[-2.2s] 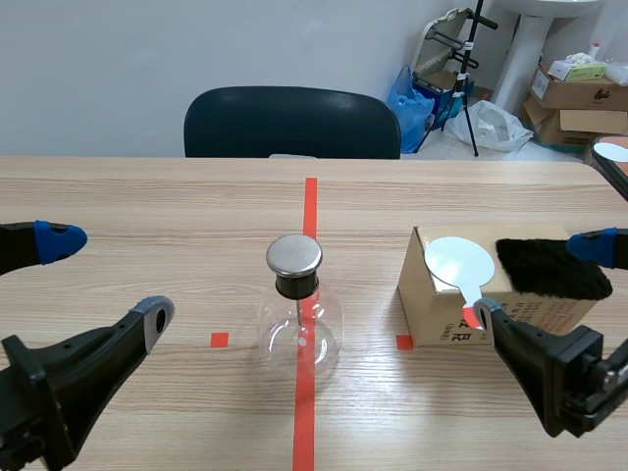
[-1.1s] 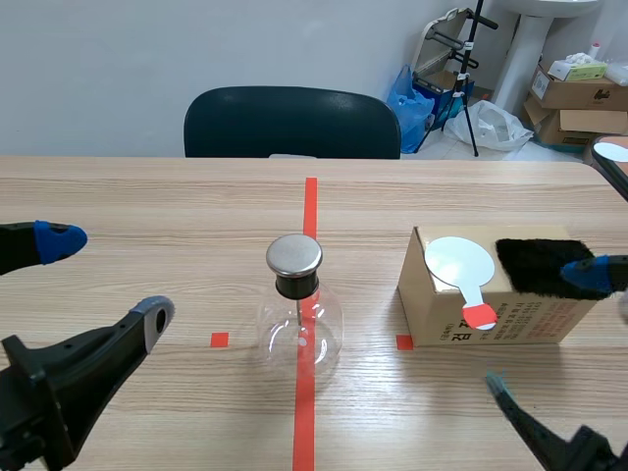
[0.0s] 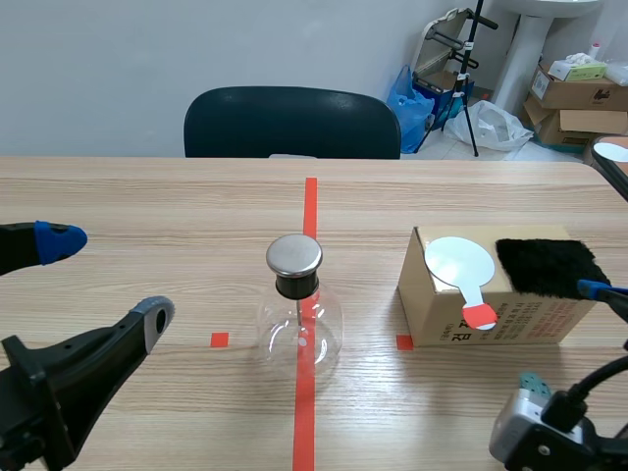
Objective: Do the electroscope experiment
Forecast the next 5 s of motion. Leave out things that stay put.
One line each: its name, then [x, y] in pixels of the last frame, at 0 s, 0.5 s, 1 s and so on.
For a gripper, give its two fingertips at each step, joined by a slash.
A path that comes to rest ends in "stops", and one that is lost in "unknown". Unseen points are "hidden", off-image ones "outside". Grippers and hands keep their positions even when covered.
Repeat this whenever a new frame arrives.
robot's right gripper: [524, 382]/[580, 300] [478, 357]/[520, 283] [456, 344]/[492, 270] [453, 347]/[480, 274] [455, 350]/[482, 278] [459, 344]/[483, 285] [471, 315]/[472, 314] stops

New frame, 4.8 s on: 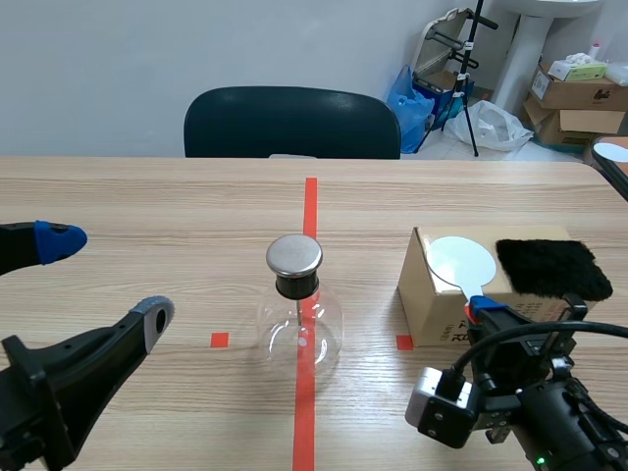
white round paddle with red-taped handle: [465, 275] [465, 275] [465, 275] [465, 275] [466, 275] [471, 272] [479, 224] [462, 202] [429, 214] [406, 222] [406, 228]
robot's left gripper: [91, 243]/[168, 302] [91, 243]/[168, 302] [91, 243]/[168, 302] [91, 243]/[168, 302] [91, 243]/[168, 302] [91, 243]/[168, 302] [91, 243]/[168, 302] [141, 302]/[141, 302] [169, 346]/[169, 346] [230, 346]/[230, 346] [245, 336]/[245, 336]
robot's right gripper: [474, 315]/[474, 314] [474, 315]/[474, 314] [474, 315]/[474, 314] [474, 315]/[474, 314] [475, 315]/[476, 313] [477, 308]/[478, 307] [495, 245]/[496, 244] [456, 245]/[456, 244] [443, 255]/[443, 254] [413, 265]/[413, 263] [413, 269]/[414, 268]

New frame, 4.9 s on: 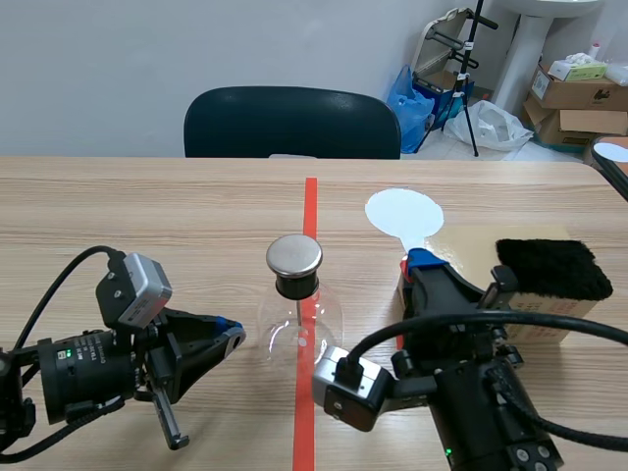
white round paddle with red-taped handle: [407, 228] [402, 232] [401, 232] [401, 232] [401, 232] [401, 232] [401, 232] [401, 232] [401, 232] [353, 244] [304, 256]
robot's right gripper: [415, 268]/[415, 267] [410, 272]/[410, 270] [409, 271]/[410, 270] [409, 271]/[410, 270] [409, 271]/[410, 270] [409, 271]/[410, 270] [409, 271]/[410, 270] [409, 271]/[410, 270] [409, 271]/[410, 270] [369, 281]/[369, 279] [326, 299]/[326, 298]

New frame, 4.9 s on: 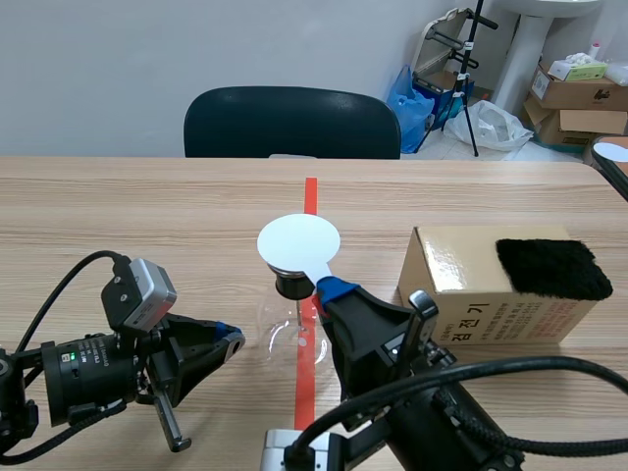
white round paddle with red-taped handle: [304, 256] [302, 257] [302, 257] [333, 246] [426, 230] [384, 239] [341, 249] [299, 258] [297, 259] [336, 248] [374, 237]
robot's right gripper: [327, 299]/[327, 297] [326, 299]/[326, 298] [326, 299]/[326, 298] [353, 286]/[353, 285] [431, 269]/[432, 267] [460, 268]/[461, 267] [400, 273]/[400, 271] [323, 301]/[323, 299] [322, 301]/[322, 300] [322, 301]/[322, 300] [374, 279]/[375, 278]

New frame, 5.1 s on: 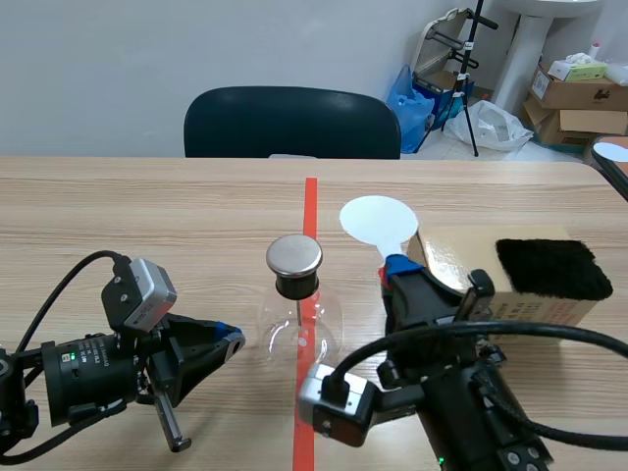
white round paddle with red-taped handle: [382, 235] [447, 230] stops
robot's right gripper: [395, 274]/[395, 272] [449, 268]/[450, 267] stops

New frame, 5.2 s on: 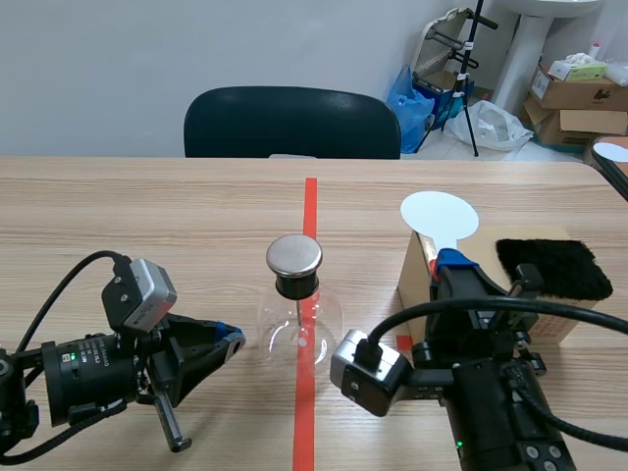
white round paddle with red-taped handle: [442, 230] [451, 226] [520, 233] [574, 244] [576, 269] [576, 289] [577, 286] [592, 282] [586, 284] [576, 286] [578, 296]
robot's left gripper: [244, 340]/[244, 340] [244, 340]/[244, 340] [244, 339]/[244, 339] [244, 341]/[244, 341] [182, 361]/[182, 361] [173, 369]/[173, 369] [153, 313]/[204, 466] [153, 313]/[204, 466] [153, 313]/[204, 466] [155, 298]/[207, 448] [155, 299]/[207, 448]
robot's right gripper: [444, 267]/[445, 266] [457, 269]/[458, 268] [537, 299]/[538, 298] [592, 289]/[593, 288] [572, 313]/[573, 312] [581, 334]/[582, 333] [564, 334]/[565, 333] [586, 325]/[586, 323] [594, 329]/[595, 328] [582, 332]/[583, 331] [552, 350]/[552, 349]

